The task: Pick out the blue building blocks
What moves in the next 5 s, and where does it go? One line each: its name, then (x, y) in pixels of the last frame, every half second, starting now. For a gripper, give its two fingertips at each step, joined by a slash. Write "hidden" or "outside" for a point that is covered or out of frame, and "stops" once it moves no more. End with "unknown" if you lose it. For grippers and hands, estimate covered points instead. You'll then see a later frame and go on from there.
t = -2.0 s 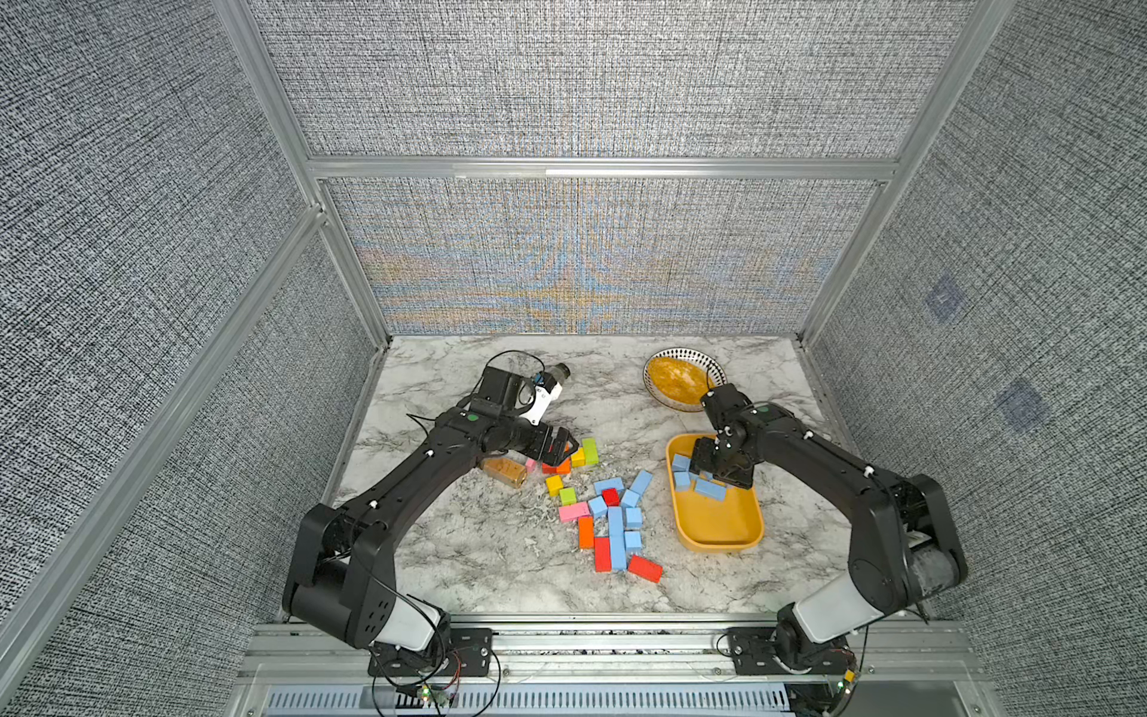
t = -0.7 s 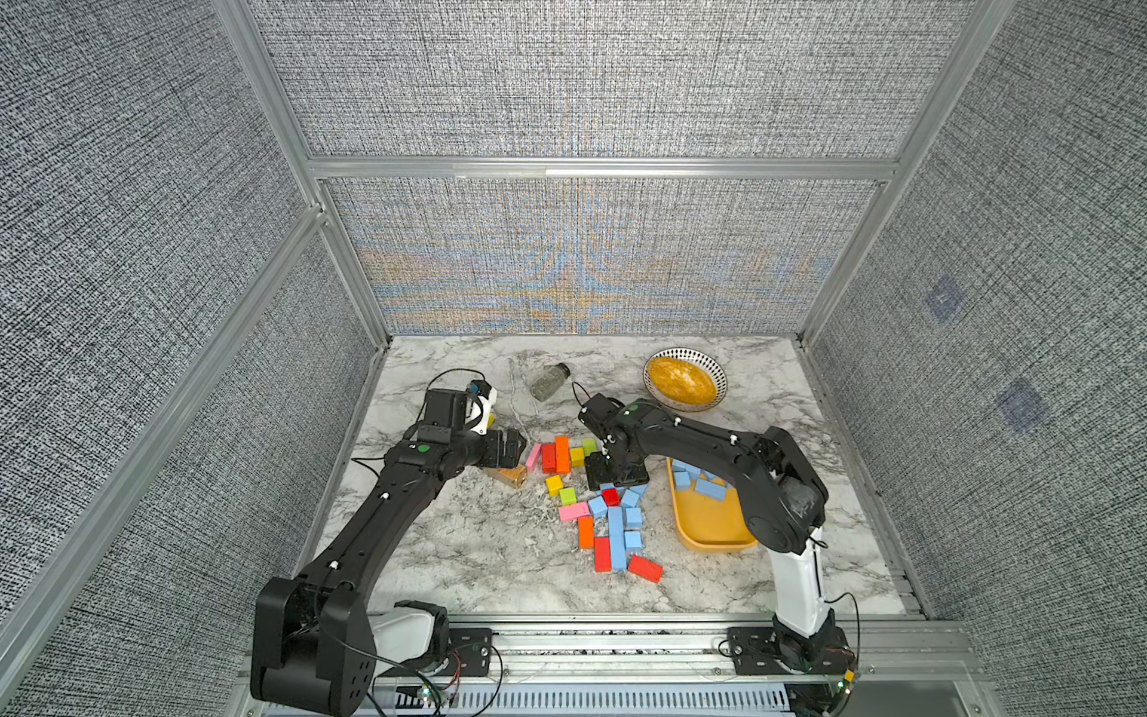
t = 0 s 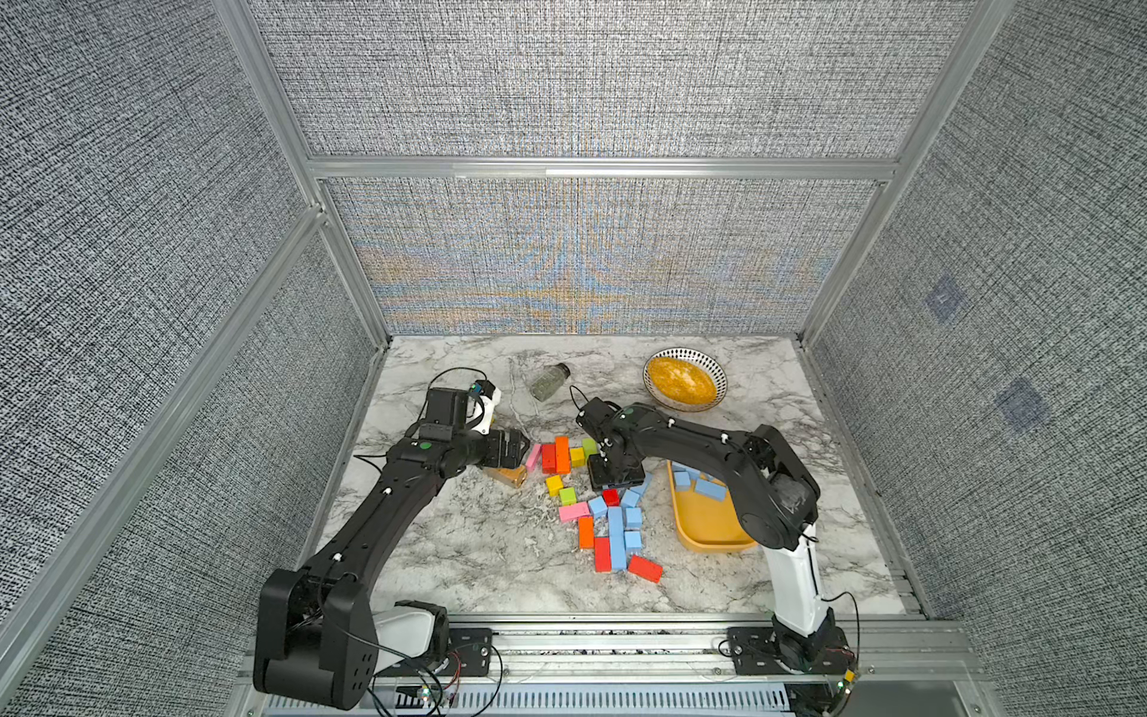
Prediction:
blue rectangular block: (611, 484) (685, 478) (712, 502) (704, 504) stops
robot's left gripper: (487, 438)/(527, 443) (547, 419)/(583, 433) (575, 428)/(609, 446) (575, 427)/(609, 447) (556, 418)/(591, 440) (498, 441)/(540, 448) (500, 427)/(542, 429) (496, 444)/(537, 450) stops
robot's right gripper: (597, 486)/(622, 483) (668, 459)/(695, 464) (698, 499)/(725, 511) (691, 488)/(723, 502) (649, 458)/(678, 465) (596, 493)/(622, 492) (596, 521)/(617, 520) (592, 503)/(611, 501) (588, 502)/(610, 499) (588, 503)/(609, 500) (593, 495)/(606, 492)

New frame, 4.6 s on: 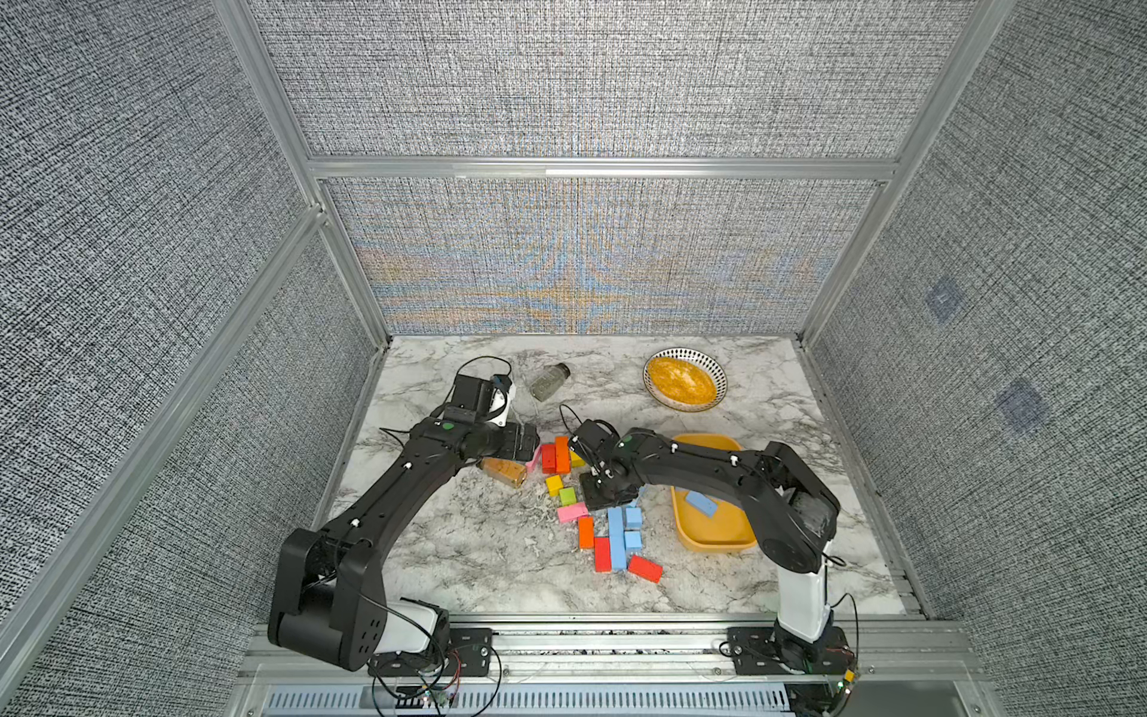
robot's left gripper: (495, 435)/(537, 441) (498, 439)/(539, 449) (515, 448)/(551, 461) (547, 440)/(578, 455) (554, 448)/(585, 466) (550, 448)/(582, 468) (548, 449)/(580, 469) (549, 450)/(580, 469) (548, 449)/(580, 469) (539, 446)/(574, 464) (540, 446)/(574, 463)
robot's right gripper: (589, 502)/(607, 498) (593, 492)/(606, 490) (609, 457)/(622, 458) (674, 456)/(687, 459) (697, 474)/(710, 476) (699, 475)/(713, 477) (688, 497)/(702, 499) (675, 498)/(699, 505) (642, 467)/(670, 472) (617, 488)/(645, 494) (617, 496)/(641, 504)

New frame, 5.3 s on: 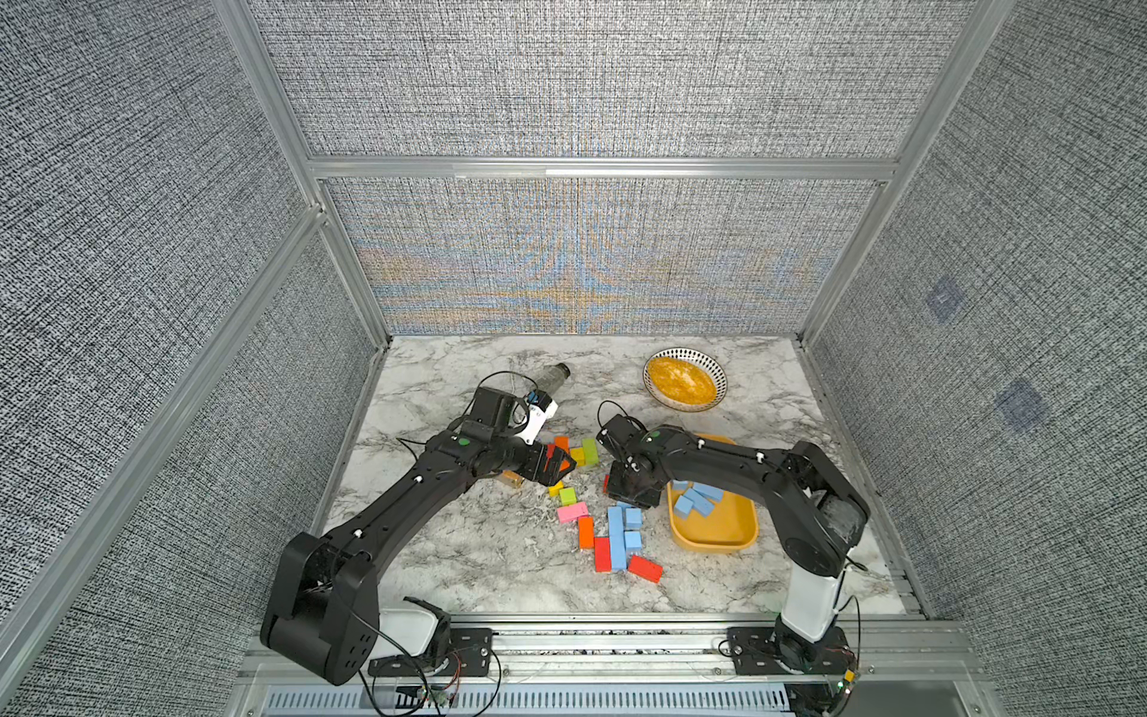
blue cube: (631, 498) (636, 489) hidden hidden hidden (729, 502) (729, 502) hidden hidden hidden hidden
long blue block: (615, 522) (615, 522) (615, 522) (615, 522) (615, 522) (615, 522) (615, 522) (617, 523) hidden (602, 498) (606, 507)
robot's left gripper: (539, 448)/(573, 465) (541, 450)/(575, 469) (577, 447)/(607, 471) (573, 452)/(603, 476) (571, 453)/(601, 477) (578, 457)/(602, 490) (594, 477)/(602, 519) (603, 496)/(608, 541) (614, 497)/(620, 534) (607, 490)/(610, 519) (608, 491)/(609, 523)
robot's right gripper: (616, 496)/(632, 501) (620, 471)/(634, 475) (713, 488)/(727, 494) (722, 491)/(735, 497) (718, 476)/(743, 486) (681, 468)/(703, 477) (651, 460)/(672, 469) (669, 468)/(691, 480) (679, 474)/(701, 487) (675, 469)/(697, 481) (637, 479)/(652, 485)

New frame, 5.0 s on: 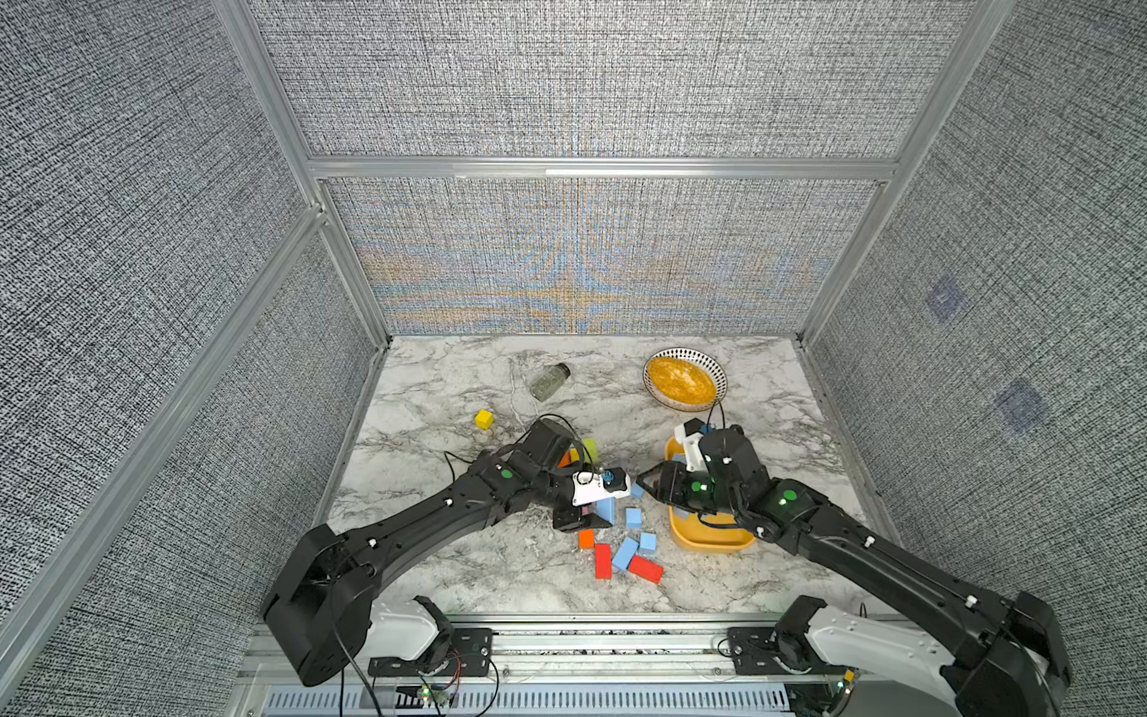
long blue block: (606, 507) (613, 504) (629, 489) (696, 500) (692, 525) (683, 525) (685, 528) (688, 531) (690, 534) stops
robot's left gripper: (608, 491)/(609, 523) (617, 482)/(618, 515) (621, 459)/(625, 512) (581, 457)/(606, 499) (538, 465)/(573, 490) (537, 462)/(573, 485) (517, 460)/(556, 476) (489, 456)/(531, 463) stops
robot's right gripper: (637, 479)/(652, 485) (614, 502)/(626, 504) (613, 486)/(617, 487) (704, 493)/(710, 495) (685, 521)/(691, 522) (666, 510)/(687, 512) (639, 480)/(662, 480) (599, 506)/(622, 506) (611, 518)/(637, 519) (618, 514)/(646, 514) (632, 515)/(658, 515)

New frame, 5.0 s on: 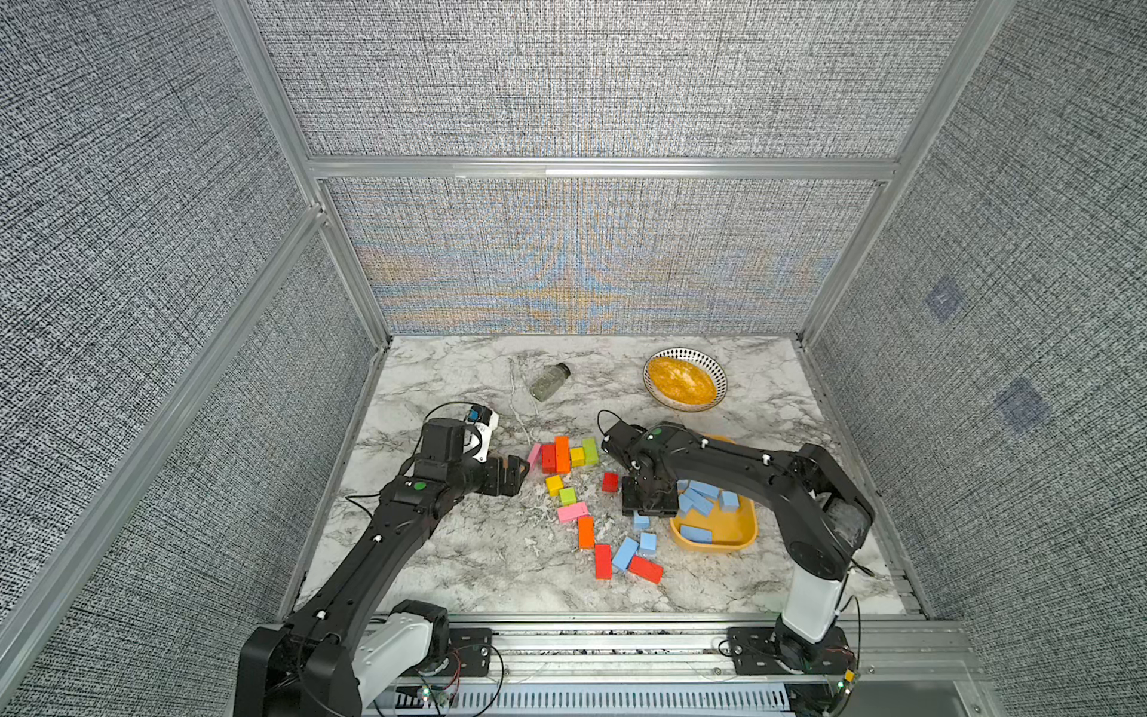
blue cube: (642, 520) (634, 509) hidden (728, 513) stops
blue rectangular block: hidden hidden (640, 484) (640, 484) (640, 484) (640, 484) (640, 484) (640, 484) (640, 484) (640, 486) (649, 459)
robot's left gripper: (486, 460)/(527, 466) (490, 458)/(530, 466) (534, 463)/(568, 480) (543, 464)/(576, 483) (542, 464)/(576, 483) (541, 463)/(575, 482) (517, 454)/(555, 462) (502, 449)/(542, 454) (502, 448)/(542, 452) (504, 449)/(544, 454) (513, 450)/(550, 456)
robot's right gripper: (632, 515)/(658, 515) (624, 503)/(638, 504) (686, 468)/(700, 473) (720, 507)/(734, 514) (722, 501)/(739, 509) (712, 479)/(740, 492) (636, 455)/(661, 461) (622, 453)/(647, 457) (626, 474)/(651, 478) (631, 484)/(644, 487) (642, 451)/(654, 454)

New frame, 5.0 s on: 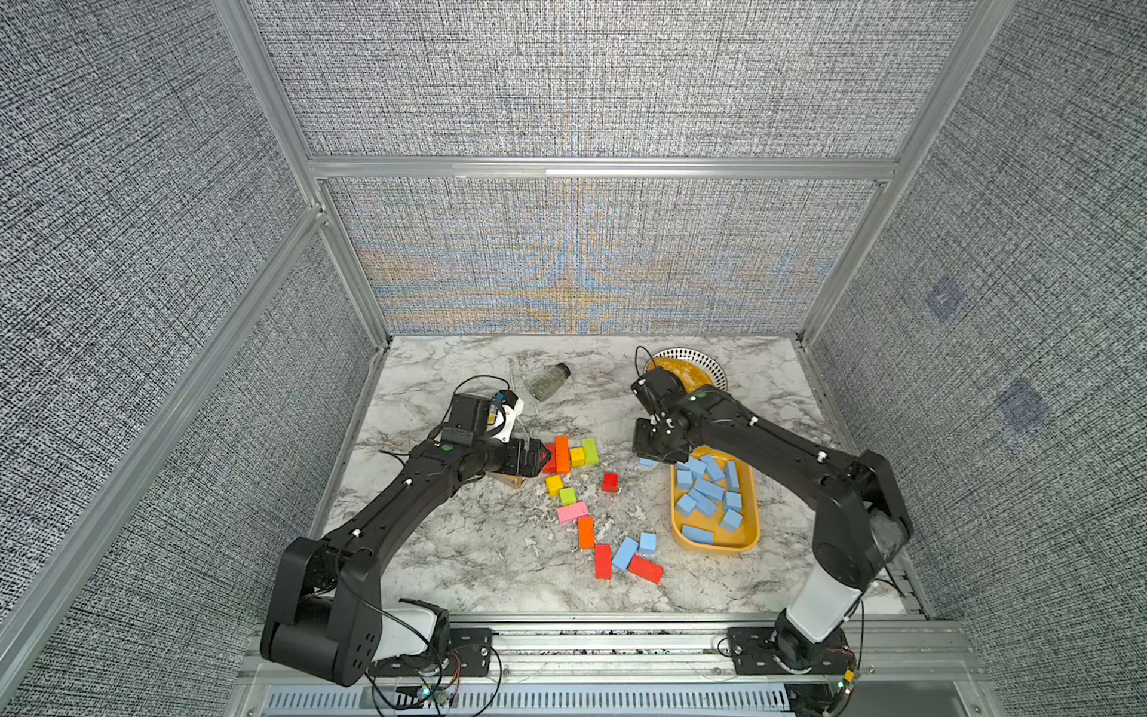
blue rectangular block: (649, 459) (691, 475) (718, 473) (719, 469) (720, 467) (720, 466) (720, 466) (720, 466) (720, 466) (720, 466) hidden
robot's left gripper: (513, 450)/(550, 456) (545, 452)/(578, 467) (545, 453)/(578, 469) (546, 453)/(579, 469) (546, 453)/(578, 470) (602, 471)/(607, 513) (646, 522)/(627, 561) (642, 539)/(622, 571) (629, 539)/(616, 562) (630, 537)/(624, 549) (624, 496)/(624, 510)
robot's right gripper: (642, 451)/(654, 454) (711, 490)/(725, 493) (712, 463)/(725, 465) (710, 453)/(730, 455) (699, 438)/(724, 440) (691, 437)/(714, 445) (695, 443)/(716, 452) (700, 448)/(722, 457) (702, 448)/(723, 457) (699, 445)/(720, 454) (669, 447)/(688, 451)

